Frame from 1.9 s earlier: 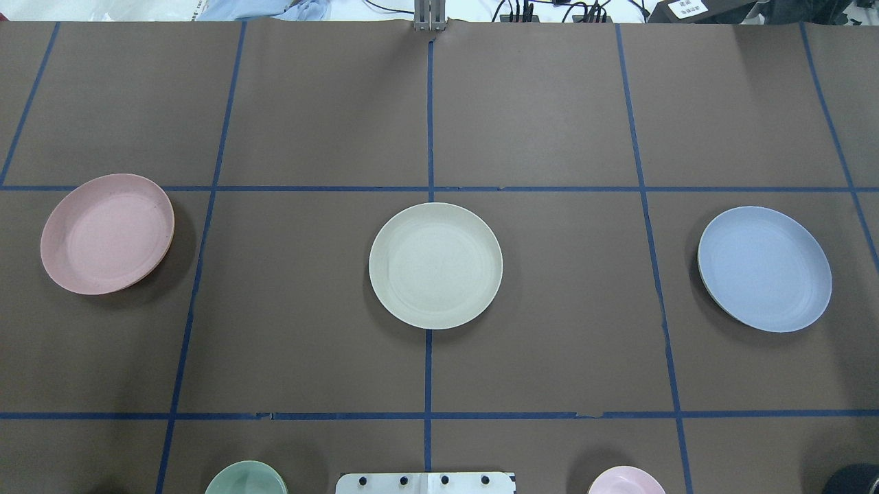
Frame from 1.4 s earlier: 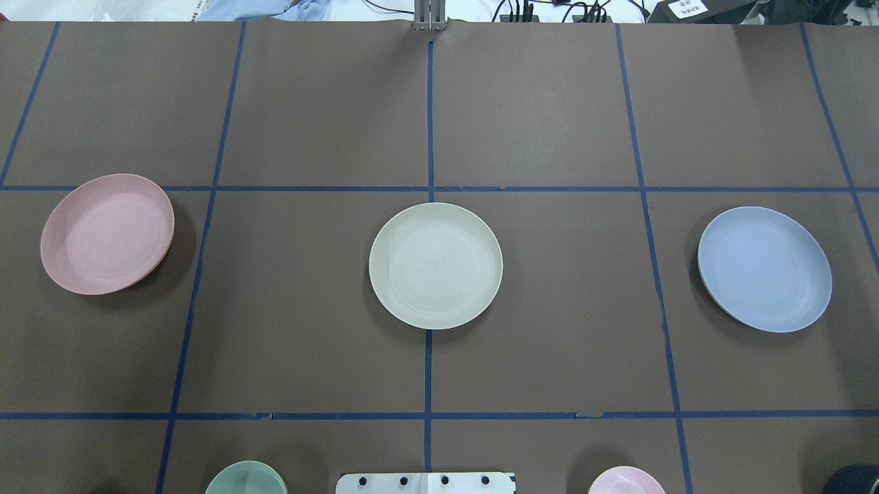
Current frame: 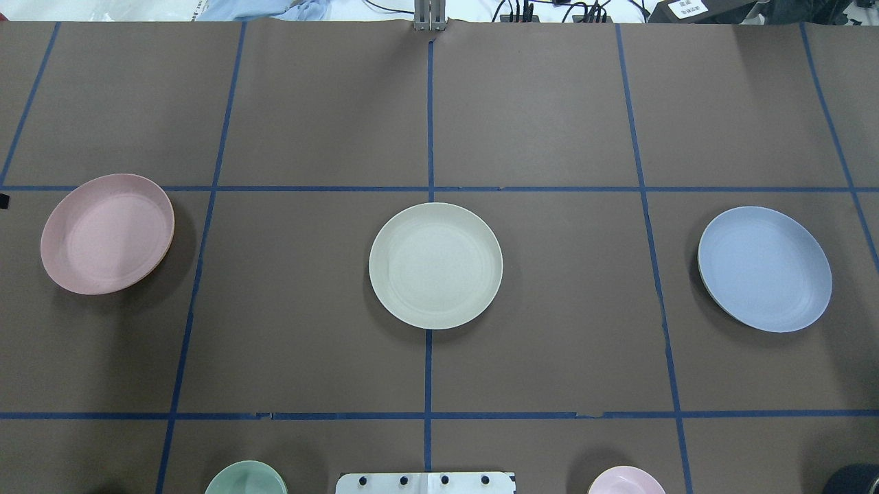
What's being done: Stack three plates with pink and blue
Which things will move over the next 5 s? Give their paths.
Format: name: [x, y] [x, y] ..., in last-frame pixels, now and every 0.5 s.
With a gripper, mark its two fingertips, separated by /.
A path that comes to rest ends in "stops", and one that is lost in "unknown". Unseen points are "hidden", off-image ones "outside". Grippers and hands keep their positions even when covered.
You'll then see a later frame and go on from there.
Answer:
pink plate: [107, 233] [107, 233] [107, 233] [109, 235] [111, 245] [117, 243] [123, 241] [136, 234] [175, 210] [215, 186] [248, 168]
robot's left gripper: [2, 229]/[45, 224] [25, 244]/[66, 239] [36, 249]/[71, 245] [48, 254]/[74, 252] [55, 254]/[65, 254] [59, 248]/[64, 248] [65, 247]/[68, 247] [68, 232]/[70, 231] [109, 194]/[112, 193] [161, 184]/[163, 183] [191, 191]/[193, 189]
robot's right gripper: outside outside outside outside outside outside outside outside [863, 210]/outside [807, 230]/[850, 231] [790, 256]/[831, 257]

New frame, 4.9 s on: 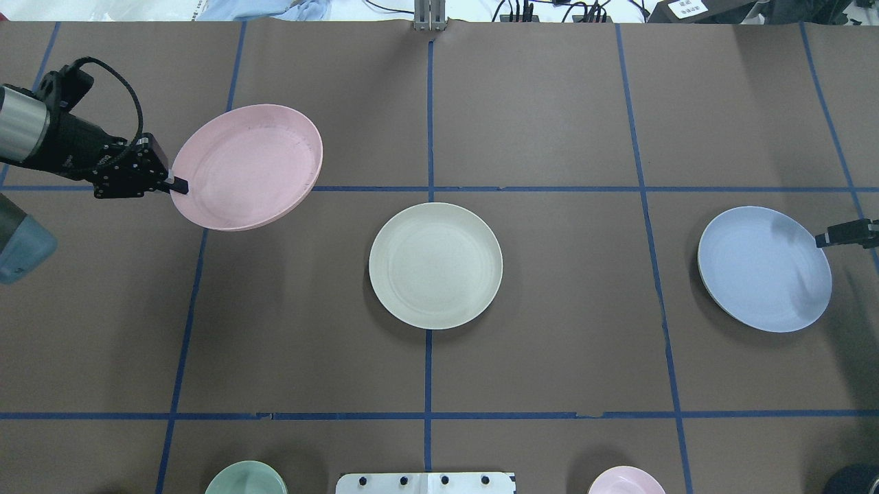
pink plate: [246, 167] [255, 171] [265, 174] [289, 181] [358, 213] [429, 255] [437, 263] stops
blue plate: [765, 269] [756, 273] [747, 278] [732, 266] [711, 238] [687, 209] [645, 191] [585, 178] [446, 209] [427, 244] [433, 252]
robot's left gripper: [189, 191]/[191, 189] [193, 191]/[195, 189] [197, 194]/[199, 192] [234, 206]/[236, 204] [314, 251]/[317, 249] [366, 273]/[368, 271] [346, 268]/[368, 254] [268, 221]/[311, 203] [169, 195]/[215, 188] [114, 181]/[161, 181] [111, 182]/[159, 182]
robot's right gripper: [793, 252]/[835, 253] [783, 266]/[814, 266] [783, 273]/[787, 273] [764, 259]/[766, 260] [741, 234]/[743, 235] [727, 219]/[729, 220] [695, 200]/[696, 201] [600, 192]/[602, 193] [497, 215]/[500, 216] [476, 246]/[478, 247] [484, 251]/[494, 254]

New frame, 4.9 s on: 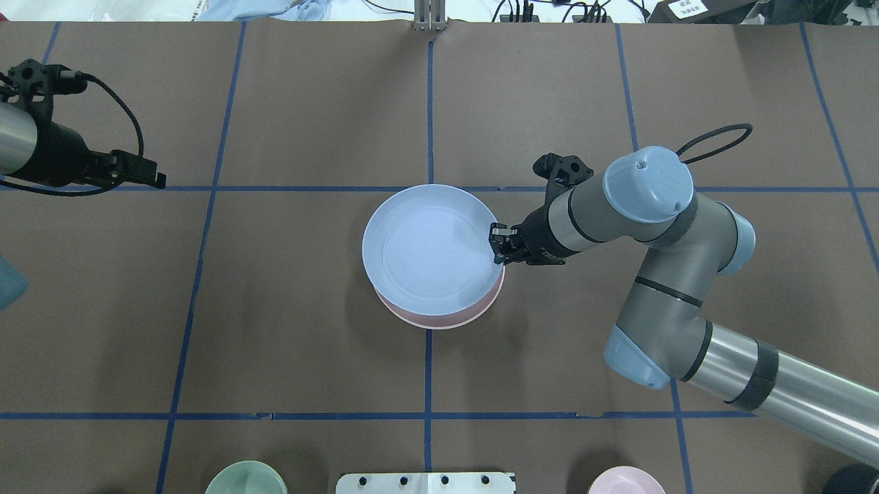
robot's left gripper: [111, 182]/[159, 182] [101, 173]/[148, 176] outside/[52, 144] outside outside outside outside outside outside outside outside
robot's right gripper: [484, 252]/[487, 253] [499, 227]/[533, 239] [596, 194]/[649, 195] [762, 194]/[817, 183] [856, 201]/outside outside outside outside outside stops

